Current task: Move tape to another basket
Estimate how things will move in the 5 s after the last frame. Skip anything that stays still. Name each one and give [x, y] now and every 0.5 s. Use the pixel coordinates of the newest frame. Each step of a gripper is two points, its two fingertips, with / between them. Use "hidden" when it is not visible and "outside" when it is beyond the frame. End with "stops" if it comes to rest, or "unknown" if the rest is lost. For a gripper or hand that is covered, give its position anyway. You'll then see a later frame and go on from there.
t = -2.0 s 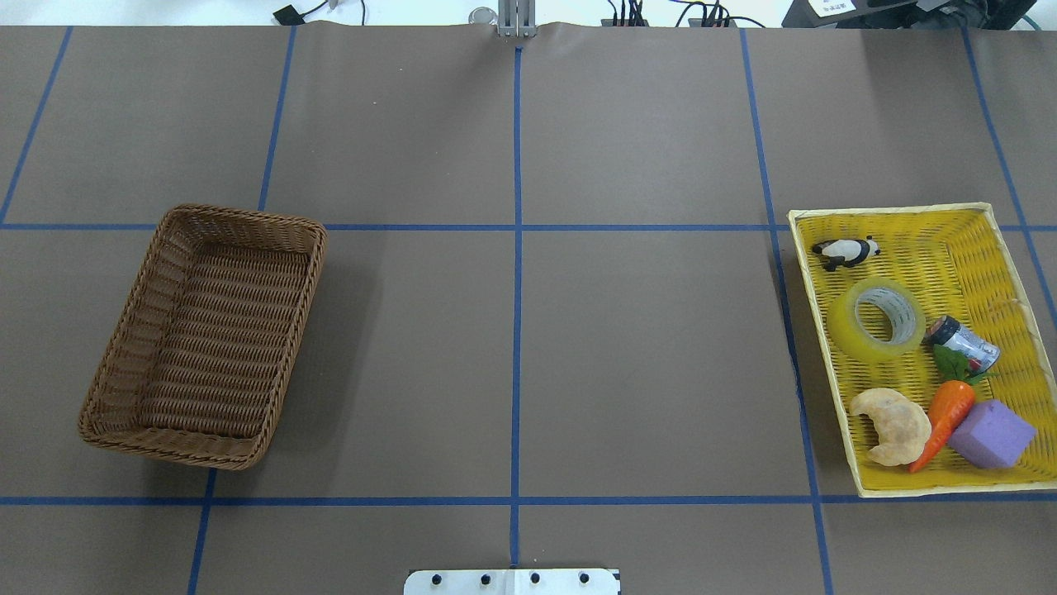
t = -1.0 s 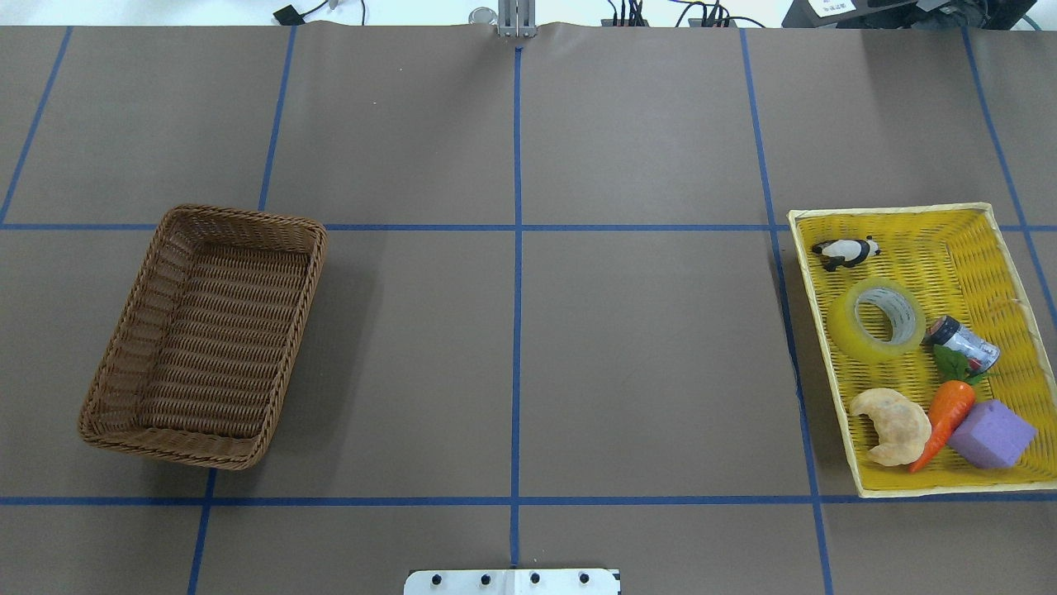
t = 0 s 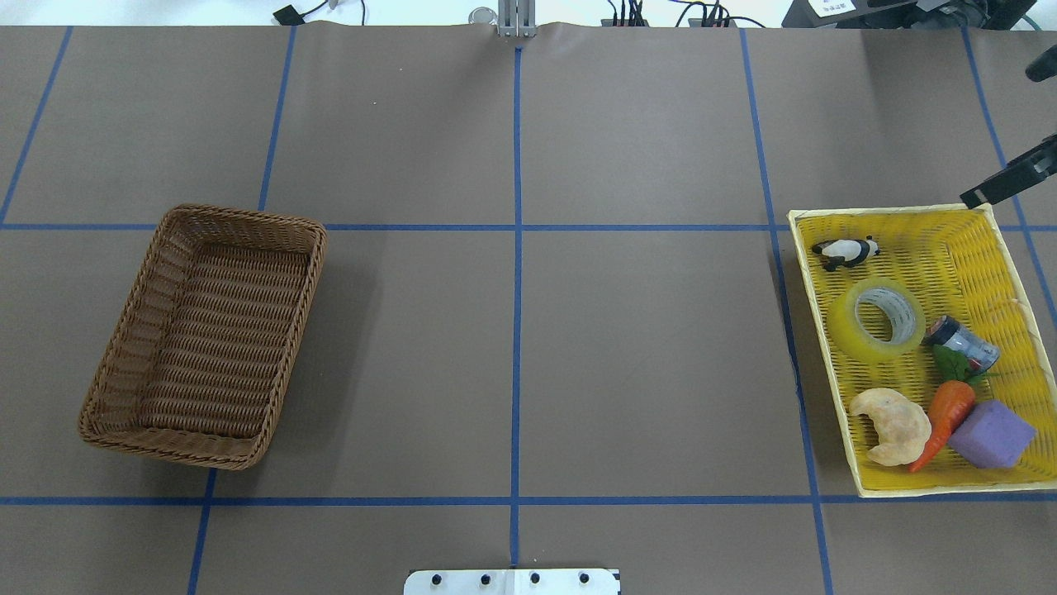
yellow tape roll: [877, 319] [877, 319] [879, 309] [881, 298] [883, 287] [871, 231] [819, 164] [676, 150] [563, 168] [499, 190] [465, 206]
robot's left gripper: outside outside outside outside outside outside outside outside outside [21, 92]/[69, 107] [179, 117]/[220, 127]
robot's right gripper: [966, 203]/[1009, 173] [905, 272]/[944, 248] [886, 312]/[923, 290] [884, 319]/[901, 307] [894, 291]/[904, 284] [901, 224]/[912, 218] [837, 158]/[849, 153] [693, 149]/[706, 146] [579, 171]/[593, 169] [528, 187]/[543, 185] [487, 208]/[503, 206]

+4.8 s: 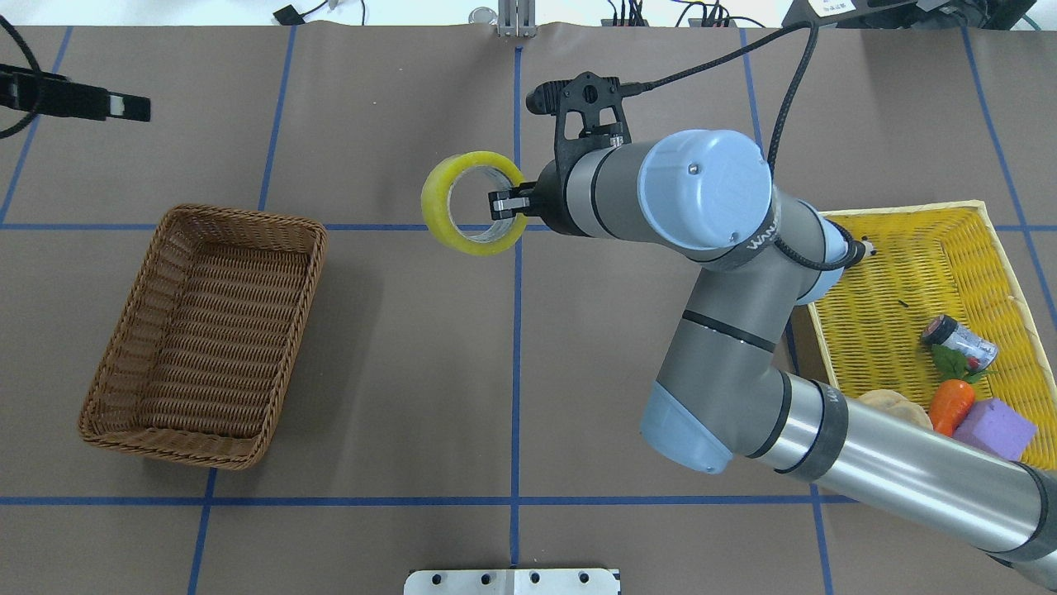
yellow tape roll: [474, 203] [450, 212] [426, 219] [402, 220] [380, 222] [373, 227] [373, 230] [370, 231] [356, 232] [314, 246] [247, 273]
robot's left gripper: [123, 104]/[166, 115] [251, 151]/[289, 164] [292, 180]/[329, 195] [311, 193]/[349, 210] [321, 193]/[360, 211] [344, 203]/[367, 212] [344, 206]/[367, 216] [338, 208]/[360, 217] [326, 214]/[348, 215] [279, 232]/[299, 221] [185, 269]/[201, 256]
robot's right gripper: [501, 202]/[516, 199] [468, 214]/[484, 212] [442, 210]/[457, 207] [422, 213]/[439, 210] [411, 217]/[428, 214] [396, 220]/[431, 214] [383, 233]/[455, 220] [450, 223]/[516, 213] [610, 149]/[673, 145] [780, 103]/[845, 90] [940, 119]/[1004, 102]

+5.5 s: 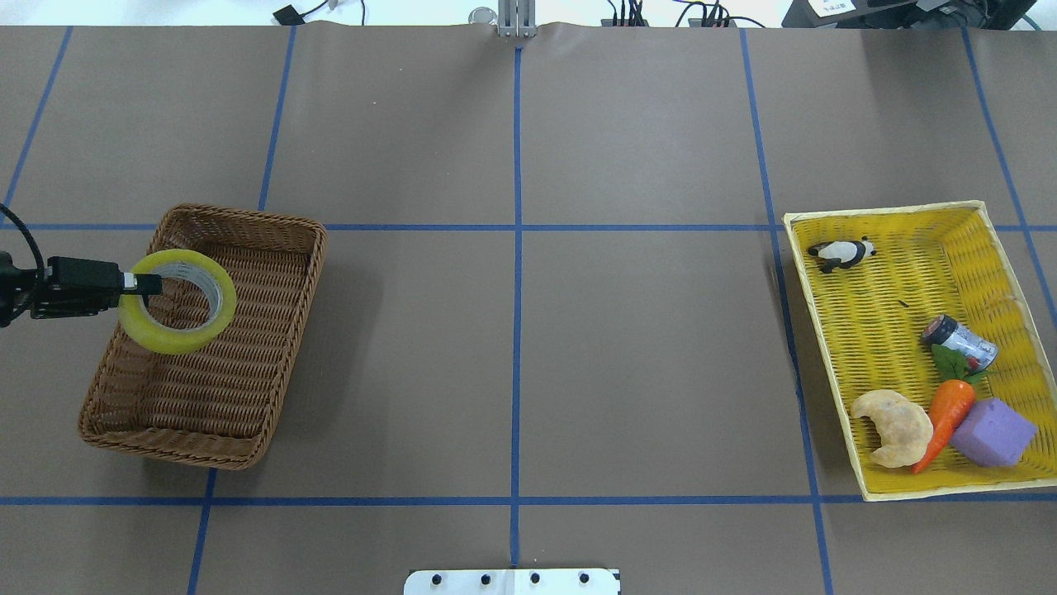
yellow tape roll: [177, 301] [178, 302] [181, 301] [163, 308] stops
robot's left gripper: [144, 297]/[158, 286] [145, 299]/[159, 288] [146, 299]/[161, 290] [109, 299]/[136, 292] outside/[22, 242] outside outside outside outside outside outside

